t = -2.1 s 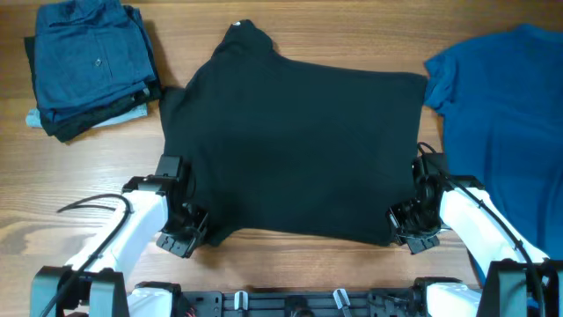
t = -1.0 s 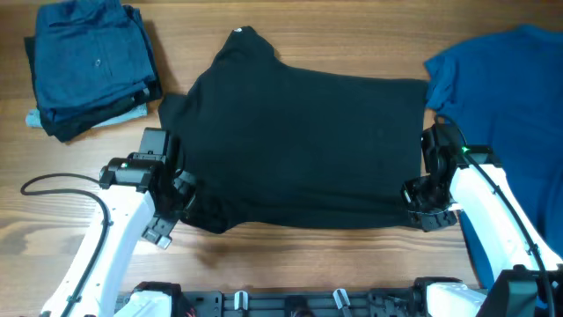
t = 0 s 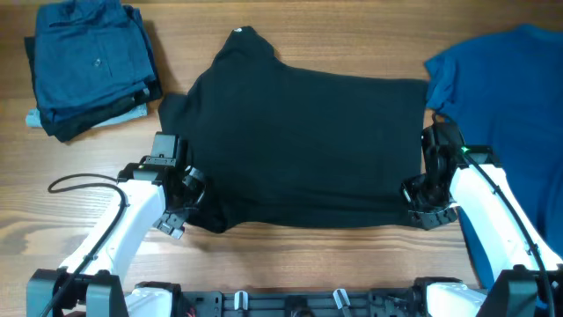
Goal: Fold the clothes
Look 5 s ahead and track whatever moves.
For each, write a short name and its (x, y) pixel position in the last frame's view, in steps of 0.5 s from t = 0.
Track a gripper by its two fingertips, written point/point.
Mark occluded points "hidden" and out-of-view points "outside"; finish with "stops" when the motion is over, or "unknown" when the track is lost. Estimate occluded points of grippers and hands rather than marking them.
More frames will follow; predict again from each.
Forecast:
black t-shirt: (291, 145) (291, 145) (291, 145) (291, 143) (293, 128) stops
robot's left gripper: (182, 226)/(205, 191) (184, 226)/(204, 196) (195, 215)/(196, 214) (187, 199)/(187, 199) (184, 140)/(184, 140) (189, 139)/(189, 139) (175, 154)/(202, 123) (199, 143)/(203, 140) (212, 155)/(212, 155) (215, 142)/(215, 142) (214, 110)/(215, 110)
robot's right gripper: (413, 216)/(413, 216) (413, 216)/(413, 216) (413, 216)/(413, 216) (412, 208)/(412, 209) (410, 177)/(410, 178) (409, 155)/(409, 155) (396, 114)/(421, 144) (382, 117)/(409, 142) (379, 119)/(407, 144) stops

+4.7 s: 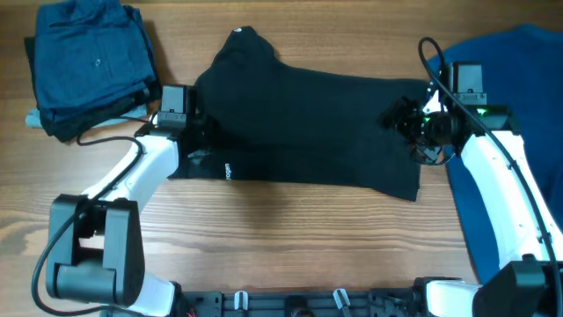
robot's left gripper: (215, 134)/(215, 134) (212, 120)/(212, 120) (205, 146)/(205, 146) (212, 133)/(212, 133) (182, 127)/(184, 126) (196, 140)/(196, 139) (206, 158)/(206, 158) (171, 173)/(171, 173) (145, 181)/(145, 181) (191, 154)/(191, 154) (203, 153)/(203, 153)
robot's right gripper: (379, 120)/(407, 144) (379, 126)/(407, 151) (379, 126)/(407, 150) (379, 126)/(408, 150) (381, 128)/(411, 152) (387, 162)/(399, 171) (384, 164)/(384, 164) (383, 163)/(384, 164) (394, 159)/(396, 161) (410, 142)/(416, 147) (407, 147)/(412, 151)

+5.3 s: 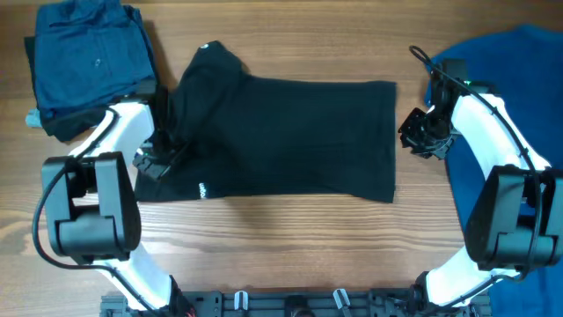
robot's left gripper: (170, 174)/(170, 174) (148, 163)/(179, 132) (173, 59)/(208, 35) (179, 56)/(214, 40) (179, 60)/(212, 49) (196, 64)/(204, 62) (200, 64)/(200, 63) (200, 64)/(200, 64) (200, 64)/(200, 64) (197, 63)/(197, 62) (193, 78)/(193, 78)
robot's right gripper: (407, 147)/(412, 151) (386, 107)/(414, 126) (385, 55)/(417, 77) (374, 73)/(407, 90) (373, 82)/(406, 99) (380, 83)/(415, 99) (379, 75)/(411, 81) (369, 84)/(393, 87) (373, 86)/(379, 87) (381, 88)/(382, 88) (386, 95)/(386, 95)

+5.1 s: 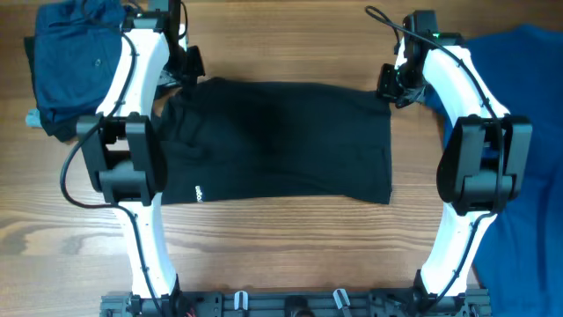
black t-shirt: (264, 142) (264, 153) (264, 160) stops
robot's left gripper: (192, 82)/(192, 82) (185, 106)/(185, 106) (172, 129)/(172, 129) (169, 134)/(173, 134) (149, 128)/(190, 121) (170, 142)/(204, 137) (192, 151)/(192, 151) (174, 153)/(174, 153) (158, 117)/(202, 108) (168, 133)/(208, 126) (186, 145)/(205, 142)
robot's right gripper: (387, 99)/(387, 99) (397, 110)/(397, 110) (405, 123)/(405, 123) (404, 131)/(413, 134) (386, 117)/(419, 129) (376, 116)/(409, 127) stops

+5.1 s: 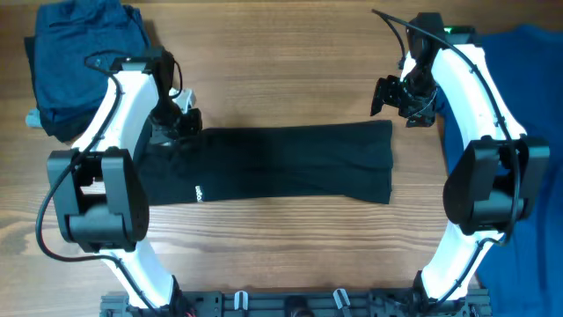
robot's left gripper: (192, 150)/(199, 149) (173, 169)/(173, 169) (143, 176)/(150, 174) (222, 135)/(222, 135) (227, 157)/(227, 157) (189, 171)/(189, 171) (151, 176)/(151, 176) (177, 152)/(177, 151) (190, 177)/(191, 177) (178, 177)/(178, 177) (177, 177)/(178, 177)
robot's right gripper: (374, 114)/(406, 124) (374, 114)/(406, 125) (371, 115)/(403, 126) (312, 125)/(314, 125) (305, 142)/(307, 142) (311, 149)/(315, 149) (310, 149)/(317, 150) (311, 150)/(317, 150) (320, 152)/(324, 153) (339, 150)/(344, 151) (378, 151)/(385, 153)

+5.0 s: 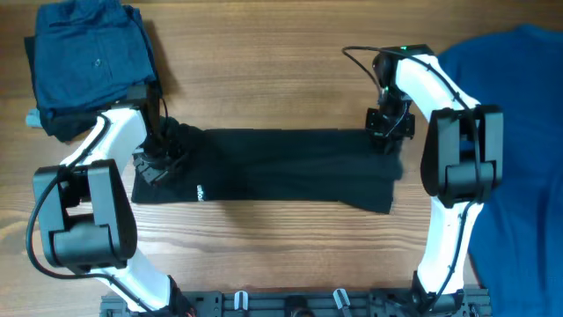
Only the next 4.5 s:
black t-shirt: (265, 165) (262, 165) (262, 165) (262, 165) (262, 165) (267, 164) (291, 161) (308, 159) (297, 159) (295, 159)
robot's left gripper: (177, 177)/(178, 177) (161, 169)/(162, 168) (132, 172)/(169, 147) (132, 137)/(175, 112) (135, 146)/(177, 122) stops
robot's right gripper: (378, 151)/(385, 153) (393, 137)/(411, 140) (412, 132)/(450, 146) (425, 151)/(464, 176) (380, 163)/(409, 182) (364, 150)/(380, 169) (362, 166)/(362, 167) (438, 144)/(439, 145) (378, 140)/(379, 140) (330, 145)/(366, 149)

